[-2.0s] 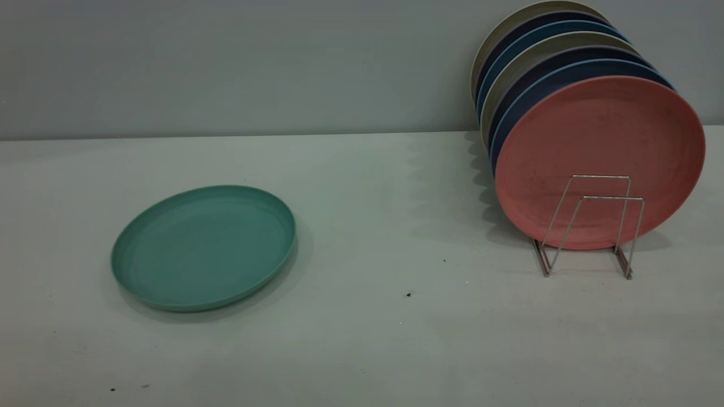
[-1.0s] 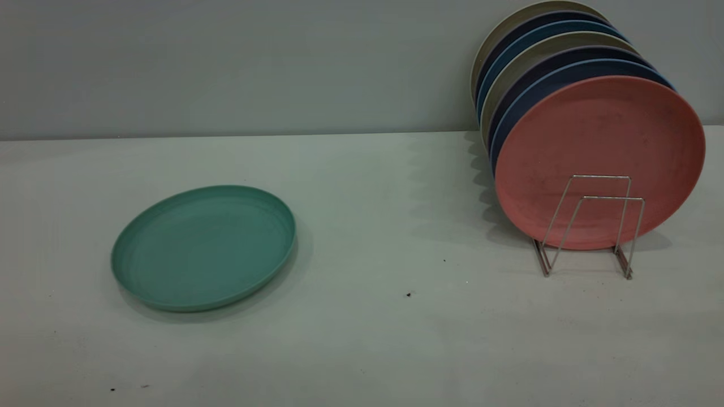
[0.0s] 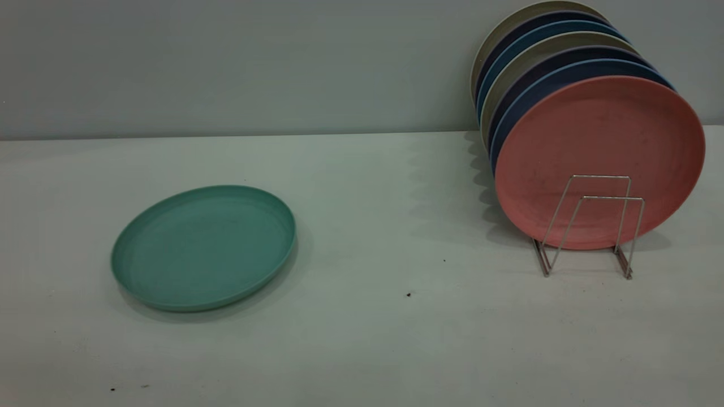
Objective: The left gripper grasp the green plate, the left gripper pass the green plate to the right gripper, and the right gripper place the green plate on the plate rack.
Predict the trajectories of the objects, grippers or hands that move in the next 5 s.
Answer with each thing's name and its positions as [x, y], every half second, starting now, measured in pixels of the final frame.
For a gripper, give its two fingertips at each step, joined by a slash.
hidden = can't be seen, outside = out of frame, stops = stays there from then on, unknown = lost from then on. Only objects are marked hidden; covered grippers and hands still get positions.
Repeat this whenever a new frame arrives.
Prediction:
green plate: [204, 248] [204, 248] [204, 248] [204, 248] [204, 248] [204, 248] [215, 252] [233, 251] [271, 211] [326, 213] [382, 233]
robot's left gripper: outside outside [45, 204]/[100, 181] [111, 245]/[150, 212] [114, 285]/[151, 249] [121, 303]/[158, 268] [140, 304]/[164, 282] [149, 291]/[151, 290] [177, 216]/[178, 216] [241, 214]/[242, 214] [287, 224]/[288, 223]
robot's right gripper: outside outside outside outside outside outside outside outside [681, 129]/[714, 137] [564, 174]/[589, 187] [535, 189]/[557, 202]

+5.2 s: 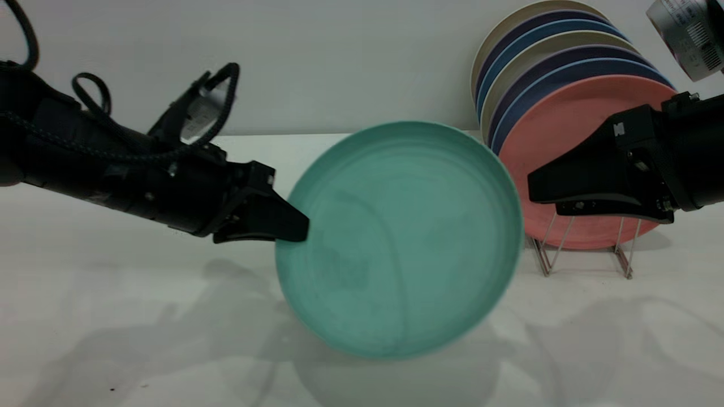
green plate: [399, 240] [456, 237] [473, 238] [480, 240] [482, 246] [480, 252] [483, 260] [556, 230] [640, 162] [657, 101] [648, 87]
robot's left gripper: [301, 229]/[302, 229] [355, 216]/[356, 215] [372, 216]/[373, 216] [375, 213]/[376, 213] [385, 207]/[401, 204] [351, 240]/[371, 241] [267, 246]/[276, 239] [166, 272]/[200, 259] [83, 240]/[132, 235] [80, 242]/[129, 238] [76, 247]/[125, 242]
robot's right gripper: [535, 188]/[556, 201] [535, 190]/[555, 203] [542, 201]/[551, 206] [551, 212]/[556, 215] [549, 212]/[554, 215] [549, 217]/[554, 220] [550, 220]/[554, 222] [582, 180]/[585, 178] [687, 100]/[687, 93] [693, 12]/[691, 5] [675, 6]/outside

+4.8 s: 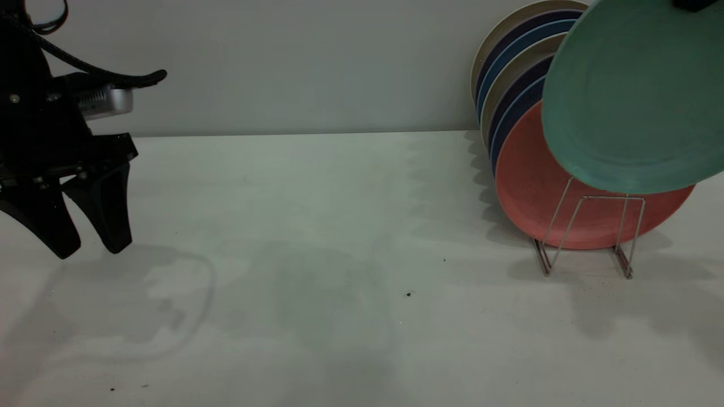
green plate: [650, 86] [644, 88] [637, 90] [631, 95] [626, 112] [621, 138] [615, 169] [612, 182] stops
robot's left gripper: [76, 247]/[125, 242] [76, 247]/[125, 242] [65, 248]/[115, 246] [65, 247]/[114, 245] [65, 247]/[114, 245] [65, 247]/[114, 245] [66, 246]/[115, 244] [8, 235]/[62, 242] outside outside outside
robot's right gripper: [685, 4]/outside outside [655, 25]/[654, 18] [651, 25]/[651, 18] [648, 38]/[648, 31] [648, 54]/[646, 35] [651, 77]/[651, 61] [667, 95]/[693, 97] outside outside outside

